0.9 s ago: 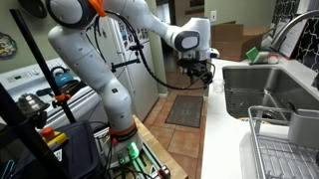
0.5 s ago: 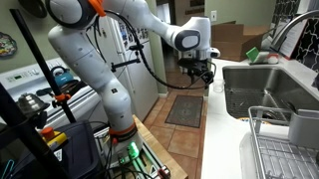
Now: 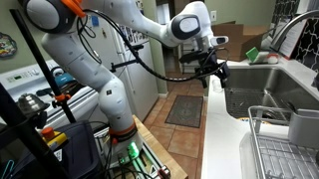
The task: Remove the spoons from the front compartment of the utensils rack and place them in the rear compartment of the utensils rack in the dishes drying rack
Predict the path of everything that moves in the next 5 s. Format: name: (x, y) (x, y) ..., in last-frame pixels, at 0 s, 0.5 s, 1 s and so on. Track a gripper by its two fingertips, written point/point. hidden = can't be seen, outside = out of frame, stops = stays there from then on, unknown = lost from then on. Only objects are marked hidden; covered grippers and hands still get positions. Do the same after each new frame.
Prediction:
gripper: (223, 88)/(206, 88) (236, 82)/(215, 89) (246, 84)/(223, 91) (272, 91)/(240, 98) (293, 97)/(255, 103) (304, 97)/(266, 104) (302, 103)/(274, 107) (303, 105)/(280, 108) (300, 108)/(286, 110) (301, 109)/(290, 110) (303, 109)/(297, 109)

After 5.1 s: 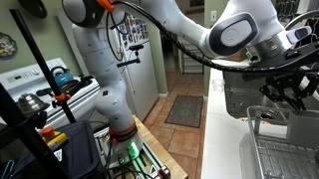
metal spoons: (302, 115) (303, 114) (312, 99) (314, 91) (317, 83) (317, 85) (317, 85) hidden hidden hidden hidden
gripper: (303, 109)/(297, 109) (305, 108)/(299, 109) (313, 92)/(307, 94) (315, 75)/(309, 77) outside outside outside outside outside outside outside

